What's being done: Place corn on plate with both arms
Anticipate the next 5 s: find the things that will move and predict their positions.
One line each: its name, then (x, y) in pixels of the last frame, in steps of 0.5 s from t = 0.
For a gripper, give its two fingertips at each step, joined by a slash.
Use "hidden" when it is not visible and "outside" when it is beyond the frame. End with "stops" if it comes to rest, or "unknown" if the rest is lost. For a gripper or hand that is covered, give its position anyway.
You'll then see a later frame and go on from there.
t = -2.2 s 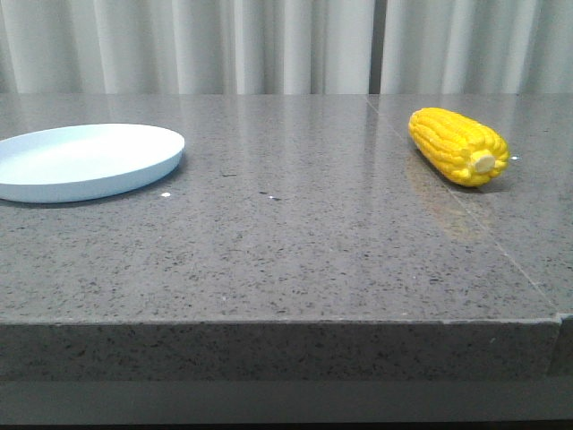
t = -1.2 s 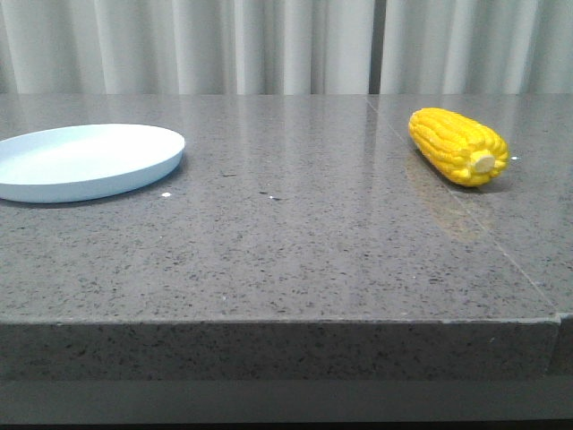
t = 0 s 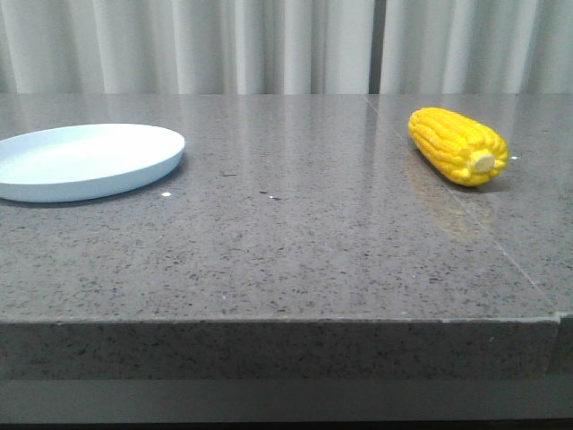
light blue plate: (81, 162) (81, 162) (81, 162) (81, 162) (81, 162) (80, 165) (90, 159) (164, 107) (240, 143) (250, 169) (250, 169)
robot's left gripper: outside outside outside outside outside outside outside (79, 21)/(80, 20) (161, 93)/(163, 93) (131, 80)/(160, 76) outside

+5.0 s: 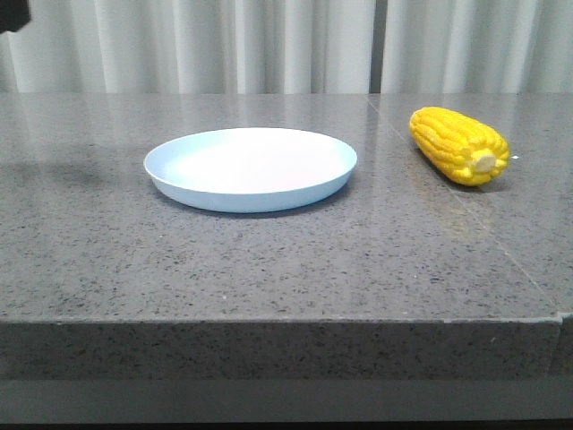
yellow corn cob: (458, 146) (458, 146) (458, 146) (458, 146) (458, 146) (459, 146) (442, 125) (360, 75) (265, 143) (264, 150) (264, 150)
robot's right gripper: outside outside outside outside outside (429, 107)/(491, 122) (436, 142)/(475, 151) (304, 59)/(349, 69) (244, 133)/(292, 142) (297, 54)/(326, 62) outside

